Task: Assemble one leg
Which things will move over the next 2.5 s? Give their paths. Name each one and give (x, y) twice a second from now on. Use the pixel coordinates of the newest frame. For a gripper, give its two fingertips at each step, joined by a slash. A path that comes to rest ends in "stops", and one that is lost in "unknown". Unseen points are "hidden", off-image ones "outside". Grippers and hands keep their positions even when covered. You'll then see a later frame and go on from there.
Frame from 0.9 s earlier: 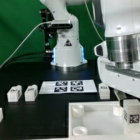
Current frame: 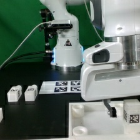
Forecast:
white table leg with markers: (133, 116) (132, 116) (131, 116) (131, 115) (129, 115) (129, 116)
white square tabletop: (105, 121) (105, 121) (105, 121) (105, 119) (103, 117) (103, 120)
gripper: (116, 116)/outside (124, 114)/(139, 114) (125, 112)/(136, 116) (131, 110)/(132, 117) (130, 109)/(128, 116) (132, 105)/(129, 118)

